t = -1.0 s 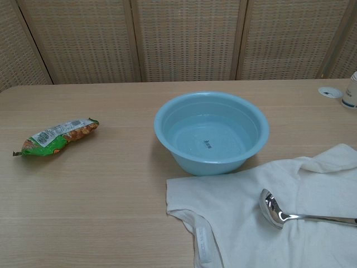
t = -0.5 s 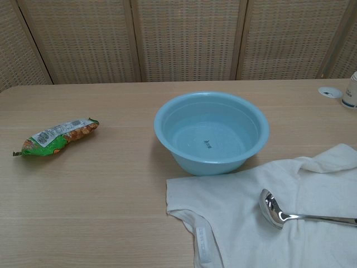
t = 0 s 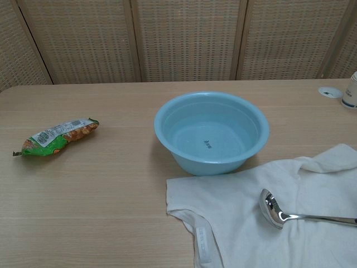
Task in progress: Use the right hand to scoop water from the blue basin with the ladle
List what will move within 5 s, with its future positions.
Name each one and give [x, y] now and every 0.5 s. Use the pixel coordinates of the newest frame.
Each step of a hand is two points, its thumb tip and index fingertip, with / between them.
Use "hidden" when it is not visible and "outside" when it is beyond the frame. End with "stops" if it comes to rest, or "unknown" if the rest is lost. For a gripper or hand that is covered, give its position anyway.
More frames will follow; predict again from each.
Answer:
steel ladle: [318, 217] [318, 217] [318, 217] [318, 217] [318, 214] [311, 193] [320, 176] [302, 127] [254, 95] [242, 104] [243, 113]
right robot hand: outside [356, 229]/[356, 207] [356, 229]/[355, 211] [356, 227]/[354, 215] [356, 222]/[356, 212] [356, 193]/[354, 184] [356, 166]/[356, 156] [353, 116]/[345, 106] [301, 75]/[292, 69] [281, 83]/[271, 76] [270, 84]/[261, 79]

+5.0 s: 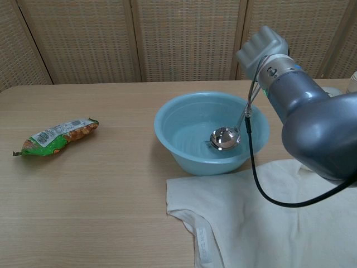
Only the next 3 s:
steel ladle: [243, 113] [237, 114] [230, 128] [227, 120] [239, 107] [244, 93] [245, 84]
right robot hand: [270, 84]/[261, 79] [264, 88]/[255, 85] [261, 107]/[251, 103] [266, 104]/[256, 99] [279, 86]/[269, 81] [286, 68]/[275, 62] [287, 58]/[276, 52]

